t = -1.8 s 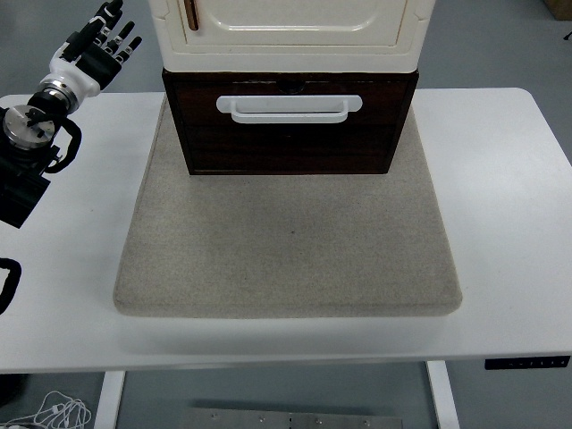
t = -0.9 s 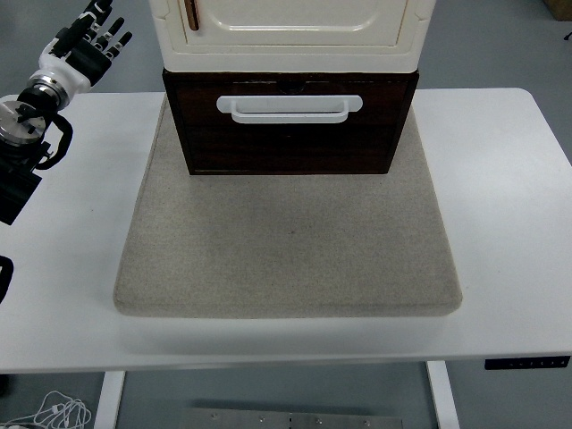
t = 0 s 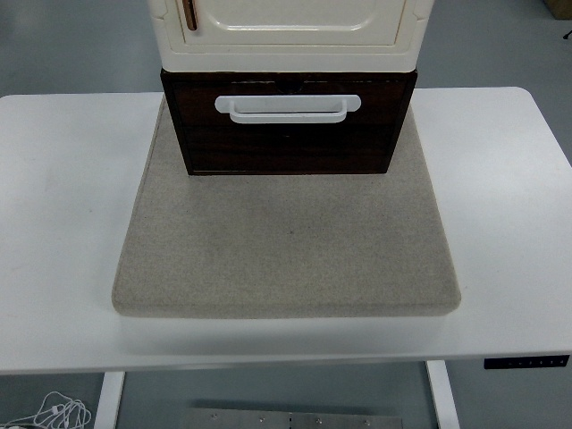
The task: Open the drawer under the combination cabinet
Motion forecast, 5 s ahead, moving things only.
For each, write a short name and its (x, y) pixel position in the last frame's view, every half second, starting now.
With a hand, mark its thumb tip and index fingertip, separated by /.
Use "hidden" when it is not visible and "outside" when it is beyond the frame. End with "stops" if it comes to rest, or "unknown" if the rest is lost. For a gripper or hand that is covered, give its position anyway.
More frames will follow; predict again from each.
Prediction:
left robot hand: outside outside outside (360, 159)/(365, 91) (350, 162)/(341, 98) (321, 156)/(303, 98) (285, 147)/(273, 93) (268, 150)/(260, 97) (265, 156)/(258, 102) (267, 163)/(263, 109) (271, 166)/(269, 113)

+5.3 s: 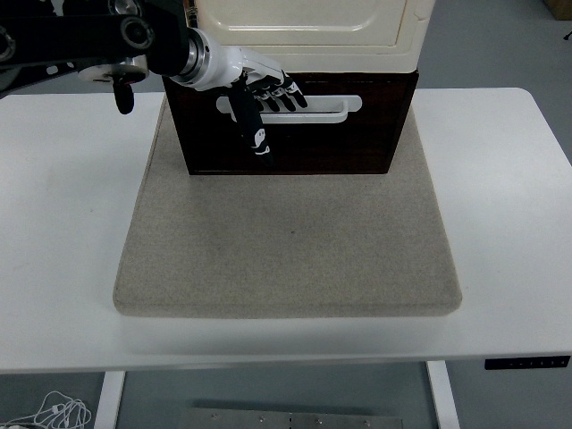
dark wooden drawer with white handle: (290, 109) (290, 110) (291, 114) (290, 118) (290, 123) (295, 129) stops
left robot hand: (270, 164)/(264, 111) (275, 170)/(276, 115) (275, 176)/(279, 122) (269, 183)/(272, 132) (258, 195)/(269, 145) (264, 214)/(282, 162) (264, 213)/(288, 159) (349, 127)/(380, 63) outside outside outside

